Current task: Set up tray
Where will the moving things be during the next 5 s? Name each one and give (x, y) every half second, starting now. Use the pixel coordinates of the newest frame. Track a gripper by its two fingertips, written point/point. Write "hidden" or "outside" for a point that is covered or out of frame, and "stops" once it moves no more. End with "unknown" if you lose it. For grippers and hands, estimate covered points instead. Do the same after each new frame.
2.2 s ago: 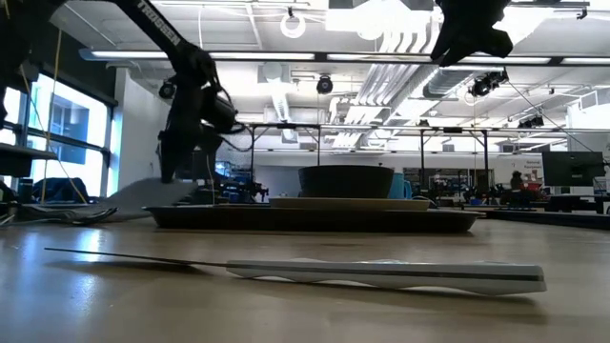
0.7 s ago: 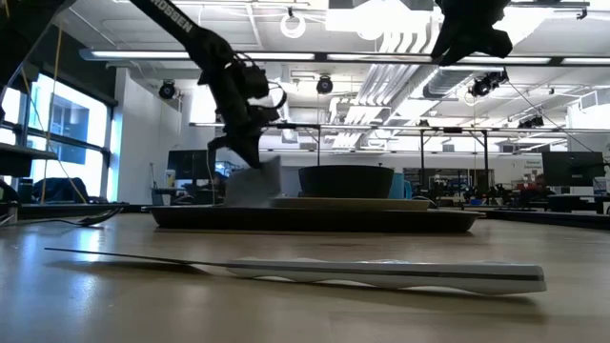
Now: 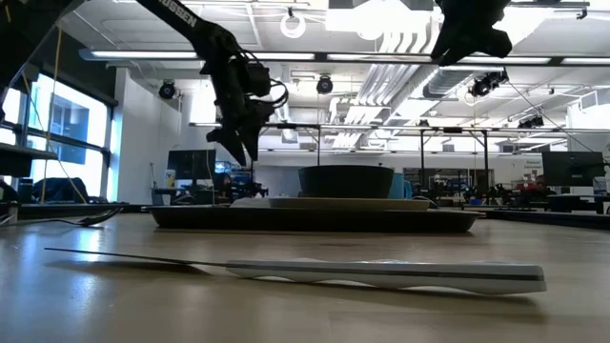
white paper napkin: (250, 203) (250, 203) (243, 203) (234, 206) (220, 206) stops
robot's left gripper: (245, 164)/(257, 158) (232, 195)/(235, 195) (215, 211)/(216, 210) (203, 210)/(204, 209) (181, 207)/(181, 206) (188, 186)/(188, 186) (239, 187)/(240, 188) (249, 211)/(251, 211) (255, 216)/(257, 216) (246, 216)/(247, 216) (252, 212)/(253, 212)

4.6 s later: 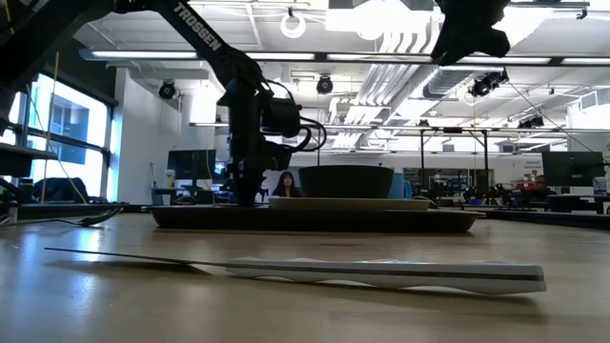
metal spoon: (65, 220) (65, 220) (65, 220) (65, 220) (65, 220) (65, 220) (65, 220) (65, 220) (65, 220) (105, 207) (166, 186)
robot's left gripper: (246, 216)/(247, 216) (252, 211)/(254, 211) (234, 197)/(235, 197) (224, 145)/(227, 143) (125, 141)/(131, 136) (36, 190)/(47, 192) (40, 212)/(51, 212) (48, 225)/(54, 229) (43, 230)/(44, 231) (55, 193)/(57, 194) (184, 156)/(187, 155)
robot's right gripper: (433, 60)/(439, 68) (432, 60)/(439, 68) (433, 60)/(439, 68) (432, 60)/(438, 68) (427, 59)/(432, 65) (422, 58)/(426, 65) (424, 60)/(428, 66) (424, 60)/(428, 67) (426, 61)/(431, 68) (433, 63)/(437, 71) (433, 62)/(437, 69)

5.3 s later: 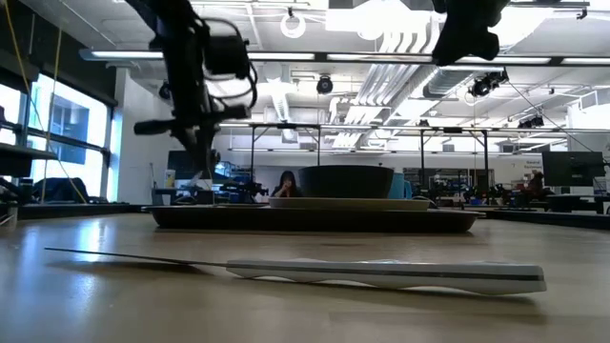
metal spoon: (198, 175) (199, 185) (200, 195) (200, 205) (201, 202) (202, 200) (201, 204) hidden hidden hidden hidden
robot's left gripper: (203, 172)/(207, 171) (211, 199)/(215, 198) (203, 211)/(208, 210) (204, 213)/(209, 212) (213, 198)/(217, 197) (207, 198)/(212, 198) (203, 203)/(210, 203) (207, 203)/(220, 202) (230, 190)/(237, 189) (234, 188)/(239, 188) (243, 187)/(246, 186)

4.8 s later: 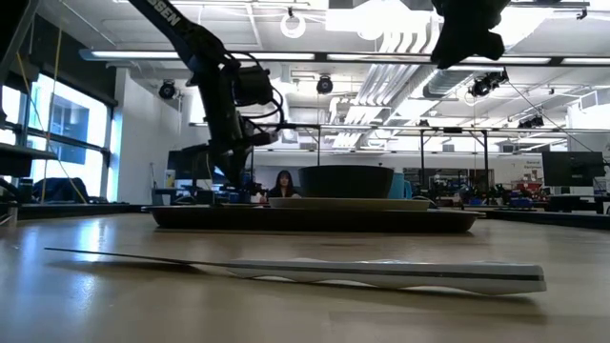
robot's left gripper: (237, 188)/(242, 187) (252, 186)/(256, 185) (242, 190)/(246, 189) (225, 202)/(229, 202) (212, 211)/(217, 210) (220, 210)/(225, 209) (221, 210)/(226, 209) (219, 223)/(223, 222) (211, 221)/(216, 221) (206, 220)/(210, 220) (212, 199)/(217, 199)

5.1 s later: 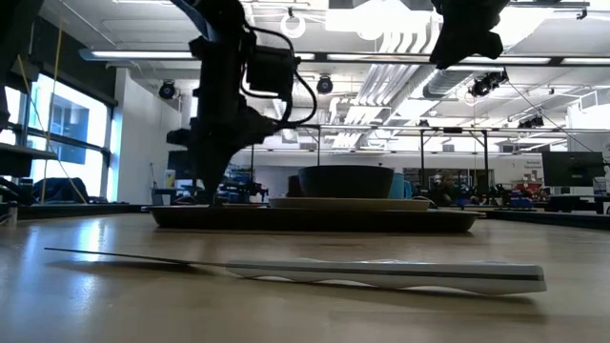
white-handled fork: (6, 218) (6, 218) (6, 218) (6, 218) (6, 218) hidden hidden (5, 223) (22, 219) (127, 195) (228, 171)
robot's left gripper: (208, 192)/(212, 192) (172, 142)/(176, 142) (90, 123)/(112, 121) outside outside outside outside outside outside (153, 194)/(163, 192) (251, 158)/(257, 157)
robot's right gripper: (431, 64)/(436, 71) (431, 62)/(436, 70) (437, 51)/(439, 62) (444, 50)/(445, 61) (445, 50)/(446, 61) (445, 51)/(446, 61) (444, 50)/(446, 60) (443, 53)/(445, 62) (443, 53)/(445, 62) (445, 52)/(447, 62) (448, 48)/(449, 59)

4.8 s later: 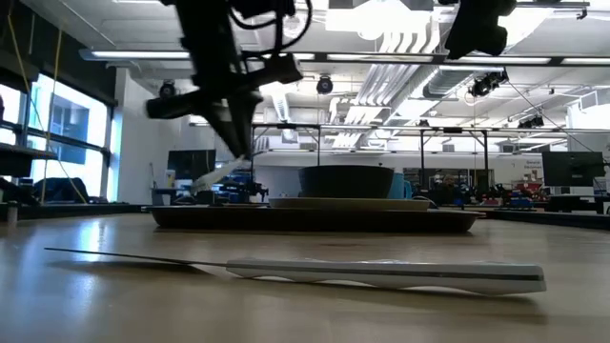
white-handled fork: (227, 170) (231, 174) (224, 198) (227, 201) (228, 204) (228, 206) stops
robot's left gripper: (241, 162)/(248, 160) (242, 166)/(248, 165) (229, 197)/(235, 197) (225, 201)/(232, 201) (222, 203)/(228, 203) (223, 208)/(230, 208) (222, 208)/(229, 208) (220, 208)/(232, 207) (218, 208)/(234, 207) (216, 208)/(232, 208) (223, 204)/(239, 204)
robot's right gripper: (447, 50)/(449, 61) (450, 45)/(451, 56) (431, 50)/(434, 57) stops

